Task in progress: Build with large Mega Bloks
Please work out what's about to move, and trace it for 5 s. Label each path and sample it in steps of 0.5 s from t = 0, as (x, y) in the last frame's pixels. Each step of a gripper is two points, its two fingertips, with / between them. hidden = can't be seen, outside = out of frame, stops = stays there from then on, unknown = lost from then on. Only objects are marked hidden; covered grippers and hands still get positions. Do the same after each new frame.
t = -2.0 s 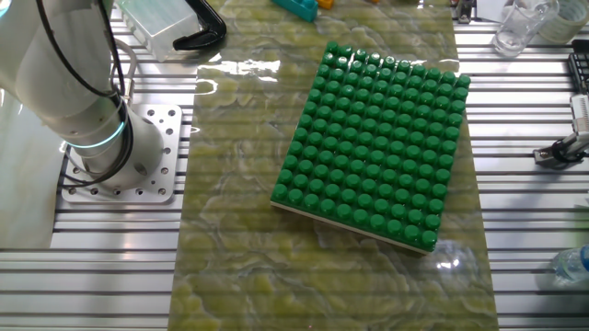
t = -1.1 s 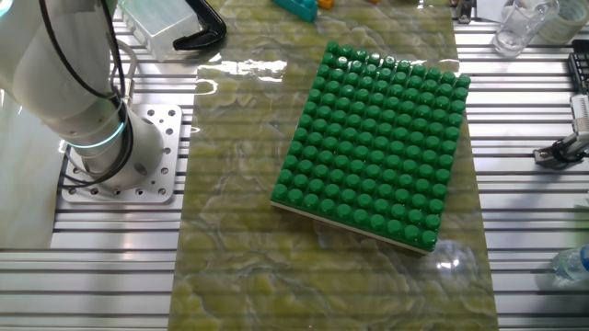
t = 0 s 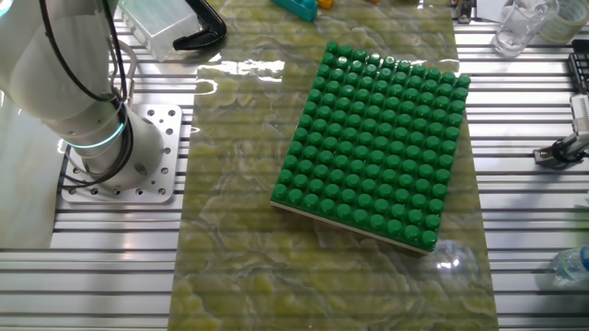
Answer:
gripper: outside outside outside outside outside outside outside outside outside/(361, 9) stops

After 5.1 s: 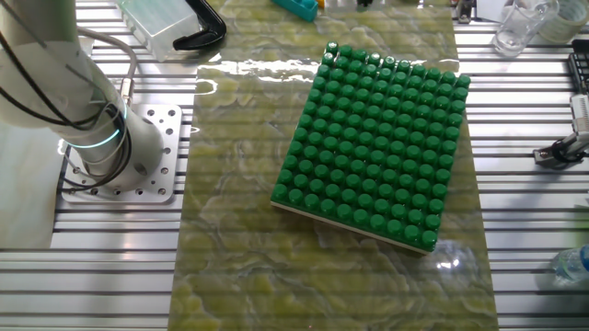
white four-stud block: (348, 1) (361, 29) (373, 54) (378, 58) (378, 58) (375, 62) stops
gripper: (359, 3)/(360, 12) (369, 30)/(369, 40) (379, 53)/(379, 64) (384, 56)/(382, 67) (385, 58)/(383, 69) (384, 63)/(382, 73) (377, 67)/(375, 77) stops

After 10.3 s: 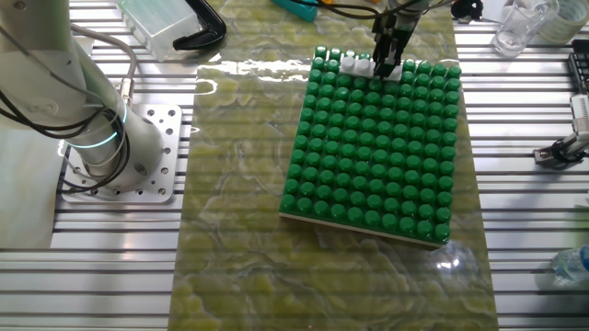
gripper: (378, 61)/(377, 76) (371, 46)/(370, 49) (374, 52)/(374, 52) (376, 52)/(376, 52) (376, 55)/(376, 55) (376, 57)/(376, 57) (376, 60)/(376, 60) (376, 64)/(376, 64) (379, 66)/(379, 66) (381, 64)/(381, 64) (384, 65)/(384, 65)

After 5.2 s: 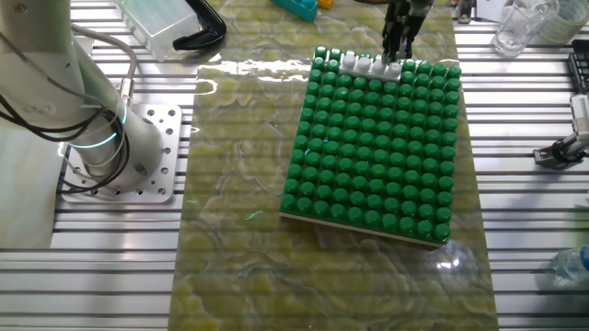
gripper: (385, 63)/(385, 63) (383, 63)/(383, 63) (373, 59)/(373, 59) (359, 63)/(359, 63) (360, 59)/(360, 59) (360, 61)/(360, 61) (363, 60)/(363, 60) (364, 61)/(364, 61) (368, 64)/(368, 64) (378, 63)/(378, 63) (380, 64)/(380, 64)

